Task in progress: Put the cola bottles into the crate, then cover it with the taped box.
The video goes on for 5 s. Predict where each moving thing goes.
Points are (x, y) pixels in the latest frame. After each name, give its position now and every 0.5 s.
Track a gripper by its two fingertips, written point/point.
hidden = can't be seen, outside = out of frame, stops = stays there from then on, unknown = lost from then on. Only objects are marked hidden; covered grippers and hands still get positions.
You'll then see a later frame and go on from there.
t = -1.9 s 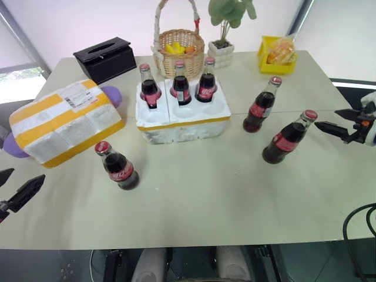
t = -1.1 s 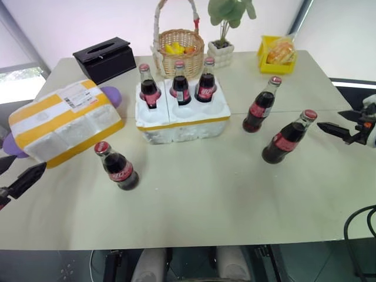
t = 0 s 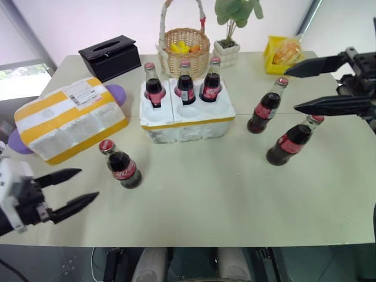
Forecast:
glass cola bottle: (122, 166) (125, 164) (125, 164) (120, 164) (125, 90) (141, 80) (152, 90) (157, 104) (155, 106) (156, 106) (158, 107)
left gripper: (82, 170)/(99, 192) (108, 156)/(125, 177) (123, 152)/(141, 172) (130, 153)/(141, 168) (139, 85)/(150, 99) (151, 75)/(162, 86) (161, 86)/(172, 99) (164, 94)/(175, 109) (161, 97)/(170, 114) (158, 101)/(164, 121) (154, 105)/(158, 128)
right gripper: (284, 73)/(294, 107) (280, 70)/(290, 105) (283, 71)/(292, 104) (281, 75)/(288, 107) (273, 88)/(277, 119) (274, 92)/(277, 122) (274, 90)/(276, 120) (274, 89)/(275, 119) (282, 106)/(279, 134) (296, 134)/(288, 160) (310, 163)/(297, 186)

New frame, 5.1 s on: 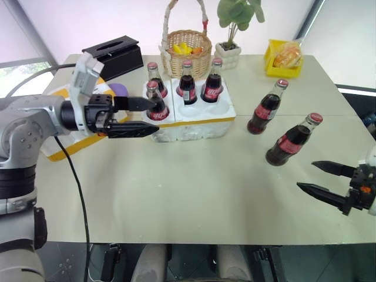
glass cola bottle: (158, 107) (158, 107) (158, 107) (155, 107) (152, 107) (150, 107) stops
glass cola bottle: (293, 142) (293, 140) (293, 139) (297, 126) (302, 107) (261, 95) (218, 96) (182, 101) stops
glass cola bottle: (266, 109) (266, 109) (266, 109) (264, 108) (261, 107) (261, 106) (260, 106) (257, 105) stops
white foam box with yellow tape: (74, 118) (74, 118) (74, 118) (71, 119) (67, 120) (66, 121) (64, 121) stops
left gripper: (156, 105)/(160, 128) (159, 107)/(163, 131) (163, 110)/(166, 135) (158, 110)/(163, 135) (153, 110)/(158, 135) (143, 107)/(152, 131) (137, 106)/(148, 129) (133, 105)/(145, 128) (140, 102)/(149, 125) (146, 100)/(153, 122) (150, 98)/(156, 120)
right gripper: (311, 163)/(297, 184) (303, 149)/(288, 165) (295, 136)/(279, 147) (292, 122)/(276, 132) (293, 106)/(277, 116) (252, 95)/(238, 107) (211, 92)/(200, 107) (178, 90)/(169, 111) (219, 95)/(206, 112) (261, 100)/(242, 113) (281, 101)/(260, 110)

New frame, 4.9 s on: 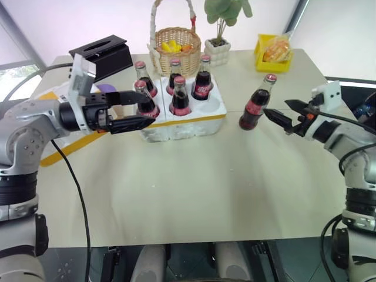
glass cola bottle: (256, 105) (255, 104) (254, 97) (247, 65) (219, 69) (211, 84) (208, 97) (206, 100) (207, 100) (211, 99) (211, 99)
left gripper: (150, 98)/(156, 119) (149, 100)/(156, 121) (147, 101)/(155, 122) (143, 101)/(153, 124) (139, 103)/(151, 125) (137, 105)/(149, 127) (135, 105)/(148, 127) (76, 106)/(100, 127) (12, 151)/(24, 168) (3, 144)/(11, 156) (14, 133)/(22, 145)
right gripper: (284, 101)/(263, 110) (267, 99)/(248, 108) (252, 93)/(237, 101) (244, 65)/(229, 73) (218, 69)/(204, 80) (208, 83)/(196, 95) (205, 87)/(194, 103) (243, 83)/(232, 106) (259, 83)/(251, 109) (255, 81)/(248, 107) (255, 80)/(248, 106)

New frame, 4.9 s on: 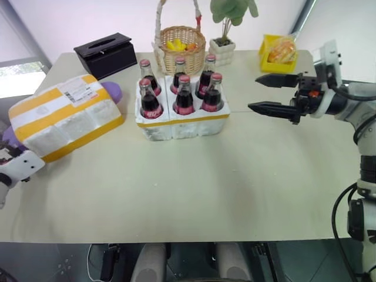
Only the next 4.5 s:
white foam box with yellow tape: (66, 118) (66, 118) (63, 113) (72, 88) (102, 35) (139, 15) (161, 45) (179, 73) (183, 80) (183, 80)
left gripper: (13, 134)/(21, 146) (19, 130)/(25, 141) (18, 125)/(23, 135) (17, 96)/(23, 103) (27, 36)/(32, 39) (58, 6)/(64, 12) (90, 36)/(95, 43) (119, 66)/(122, 75) (122, 75)/(130, 94) (85, 96)/(106, 127)
right gripper: (255, 80)/(247, 105) (256, 82)/(250, 110) (259, 79)/(253, 107) (262, 80)/(255, 108) (265, 86)/(257, 113) (266, 89)/(257, 116) (263, 90)/(254, 115) (261, 91)/(252, 115) (261, 91)/(252, 115) (266, 95)/(257, 117)

